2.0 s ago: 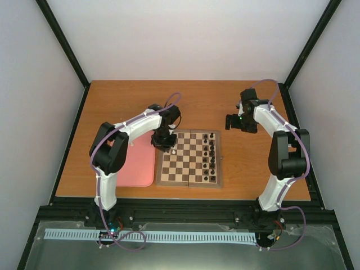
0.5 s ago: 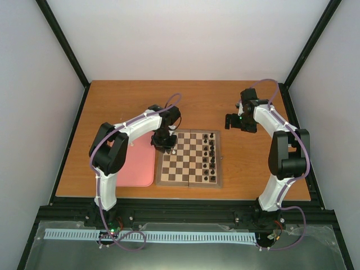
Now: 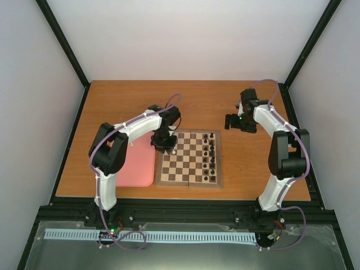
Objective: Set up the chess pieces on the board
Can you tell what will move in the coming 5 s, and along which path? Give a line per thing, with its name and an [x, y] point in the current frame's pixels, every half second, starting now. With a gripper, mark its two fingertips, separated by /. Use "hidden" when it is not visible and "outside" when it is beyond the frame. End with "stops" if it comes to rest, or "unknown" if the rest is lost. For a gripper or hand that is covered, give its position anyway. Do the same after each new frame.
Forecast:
white pawn: [132, 144] [132, 144] [132, 144] [132, 144] [132, 144] [132, 144] [132, 144] [133, 144] [139, 146] [163, 156] [168, 159]
robot's left gripper: [165, 153]/[170, 154] [158, 144]/[171, 146] [129, 129]/[143, 128] [124, 135]/[136, 134] [126, 142]/[135, 141] [129, 142]/[137, 141] [130, 143]/[136, 143] [132, 144]/[134, 144] [140, 144]/[141, 144] [163, 155]/[164, 156] [168, 159]/[169, 159]

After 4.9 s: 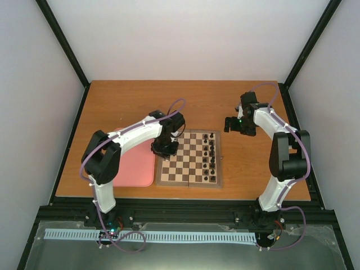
robot's left gripper: [167, 159]/[168, 159] [172, 157]/[173, 157] [173, 158]/[174, 158] [173, 157]/[175, 158] [173, 157]/[176, 158] [172, 159]/[175, 160] [171, 157]/[177, 159] [157, 133]/[169, 135] [129, 129]/[139, 128] [124, 130]/[134, 129] [126, 130]/[135, 128]

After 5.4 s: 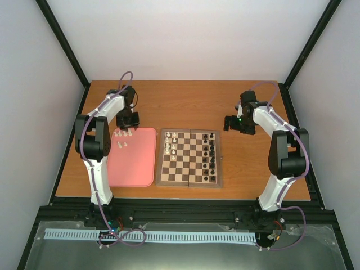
tall white chess piece: [130, 133] [131, 132] [134, 134] [147, 145] [161, 156] [164, 155] stops
robot's left gripper: [127, 131]/[135, 129] [129, 132]/[134, 131] [131, 132]/[132, 132] [151, 148]/[153, 148] [162, 157]/[164, 157] [163, 155]/[165, 156] [166, 155]/[167, 155] [167, 155]/[168, 155] [167, 156]/[168, 156] [165, 155]/[170, 156] [164, 155]/[170, 156]

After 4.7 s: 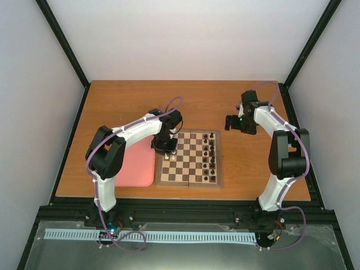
robot's left gripper: [165, 155]/[170, 156] [162, 154]/[170, 155] [145, 135]/[160, 136] [120, 135]/[132, 133] [122, 142]/[131, 140] [124, 143]/[131, 142] [125, 144]/[129, 143] [124, 144]/[129, 143] [124, 148]/[128, 147] [125, 146]/[129, 145] [126, 145]/[128, 145]

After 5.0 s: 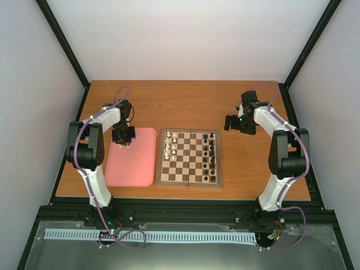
white pawn: [127, 145] [126, 145] [157, 156] [169, 165] [173, 163] stops
robot's left gripper: [126, 145]/[128, 145] [127, 144]/[128, 144] [156, 155]/[158, 156] [168, 164]/[168, 165] [172, 162]/[173, 163] [173, 163]/[174, 164] [173, 163]/[174, 163] [173, 163]/[174, 163] [172, 163]/[174, 164] [170, 163]/[175, 165] [166, 151]/[178, 155]

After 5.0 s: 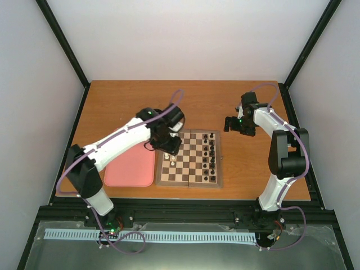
white bishop: hidden hidden [125, 133] [125, 133] [125, 133] [125, 133] [125, 133] [125, 134] [137, 143] [149, 153] [162, 162]
robot's left gripper: [165, 148]/[177, 153] [124, 137]/[134, 134] [118, 137]/[128, 135] [120, 130]/[129, 128] [121, 131]/[128, 129] [122, 131]/[128, 130] [124, 133]/[128, 132] [125, 133]/[127, 133] [147, 144]/[148, 144] [161, 162]/[162, 162] [162, 162]/[164, 162]

